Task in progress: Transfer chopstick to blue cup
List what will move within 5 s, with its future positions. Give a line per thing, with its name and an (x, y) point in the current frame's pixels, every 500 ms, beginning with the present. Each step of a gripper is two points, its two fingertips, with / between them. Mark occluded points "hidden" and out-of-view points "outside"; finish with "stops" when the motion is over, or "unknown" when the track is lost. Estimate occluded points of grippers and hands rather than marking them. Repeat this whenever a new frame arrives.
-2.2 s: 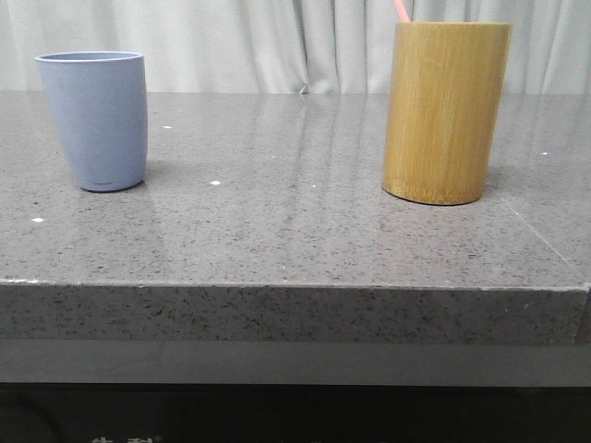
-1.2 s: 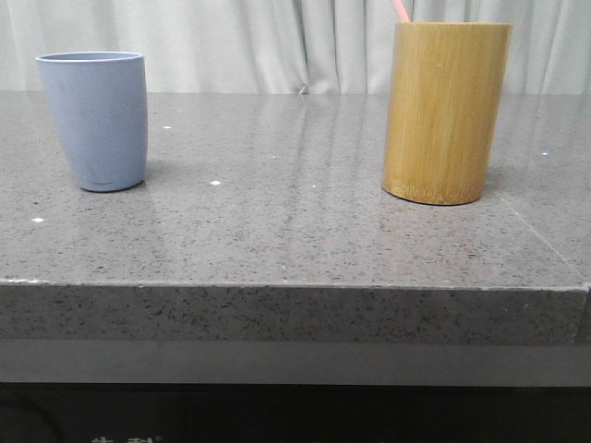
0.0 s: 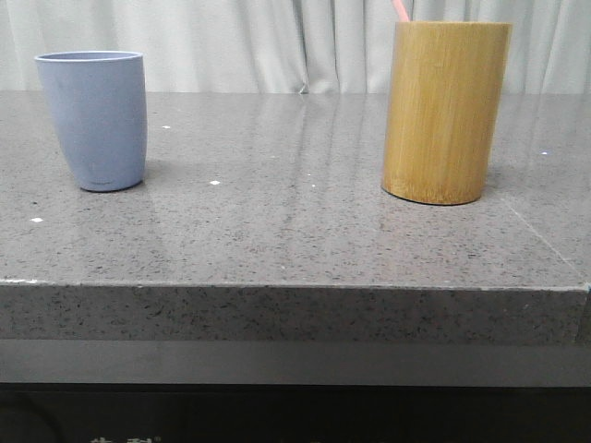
blue cup: (98, 121) (98, 121) (98, 121) (98, 121) (96, 121) (94, 120) (92, 120) (212, 98) (289, 99) (304, 126) (304, 126)
black gripper: outside outside outside outside outside outside (113, 106)/(144, 111) (233, 83)/(264, 87) (309, 81)/(340, 85) (314, 93)/(352, 98) (295, 55)/(354, 63)

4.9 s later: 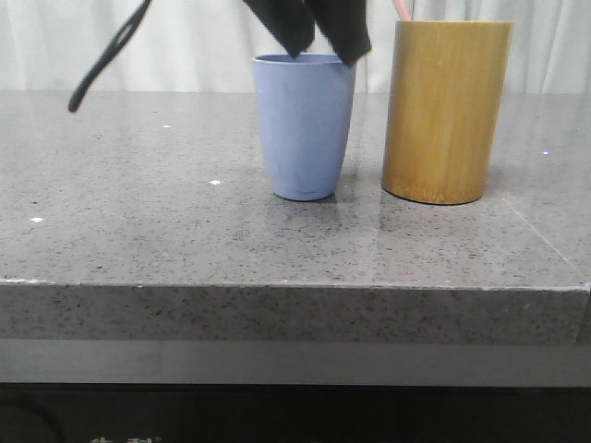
pink chopstick: (418, 57) (418, 57) (418, 57) (418, 57) (418, 57) (418, 57) (415, 53) (402, 32) hidden hidden hidden

